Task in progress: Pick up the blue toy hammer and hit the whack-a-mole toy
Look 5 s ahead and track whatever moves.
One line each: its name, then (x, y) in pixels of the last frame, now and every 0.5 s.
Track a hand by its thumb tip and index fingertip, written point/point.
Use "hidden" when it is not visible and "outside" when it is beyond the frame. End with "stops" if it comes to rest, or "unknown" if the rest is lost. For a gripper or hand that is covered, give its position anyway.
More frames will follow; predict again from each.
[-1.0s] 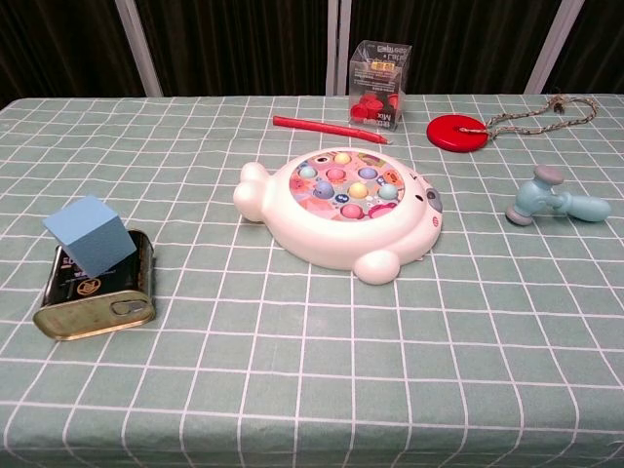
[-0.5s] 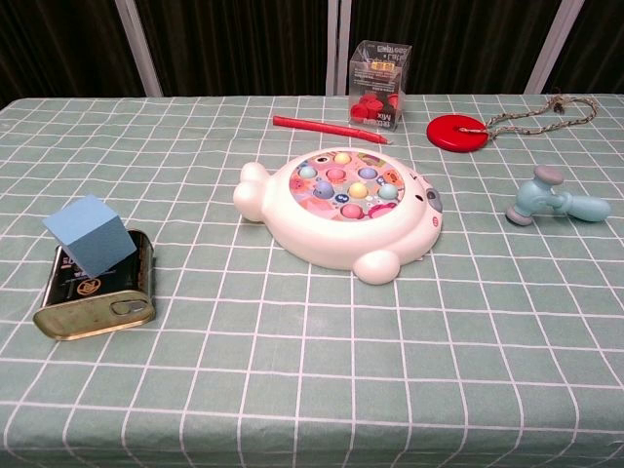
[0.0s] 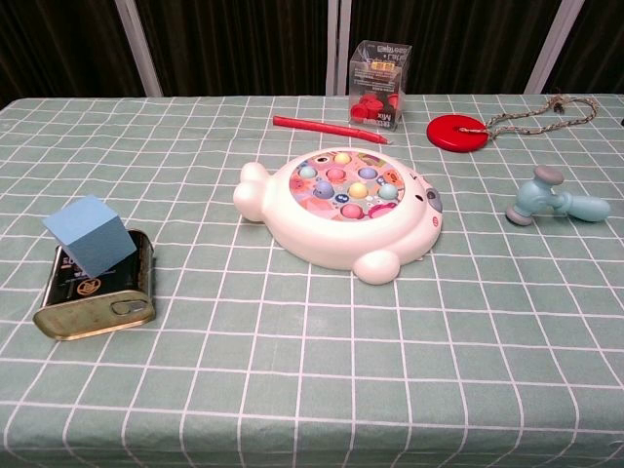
blue toy hammer: (554, 200) (554, 200) (554, 200) (552, 202) (553, 203) (562, 199) (545, 157) (460, 128) (393, 151) (397, 160) (421, 163)
five-fingered robot hand: outside (577, 201)/(554, 175) (553, 205)/(534, 178) (548, 209)/(532, 181) (548, 208)/(538, 183) (556, 204)/(546, 180) (540, 164)/(529, 137) (459, 136)/(445, 110) (393, 158)/(372, 133) (397, 168)/(376, 141) (420, 170)/(399, 144)

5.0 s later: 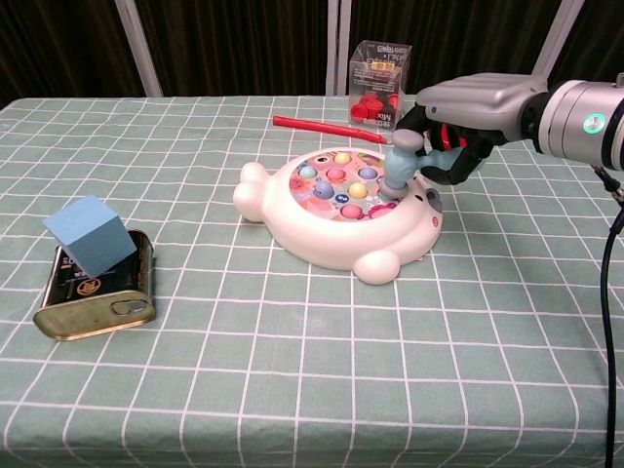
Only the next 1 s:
blue toy hammer: (422, 163) (474, 143) (520, 187)
five-fingered robot hand: (421, 170)/(401, 144) (473, 150)/(458, 122) (515, 194)/(504, 168)

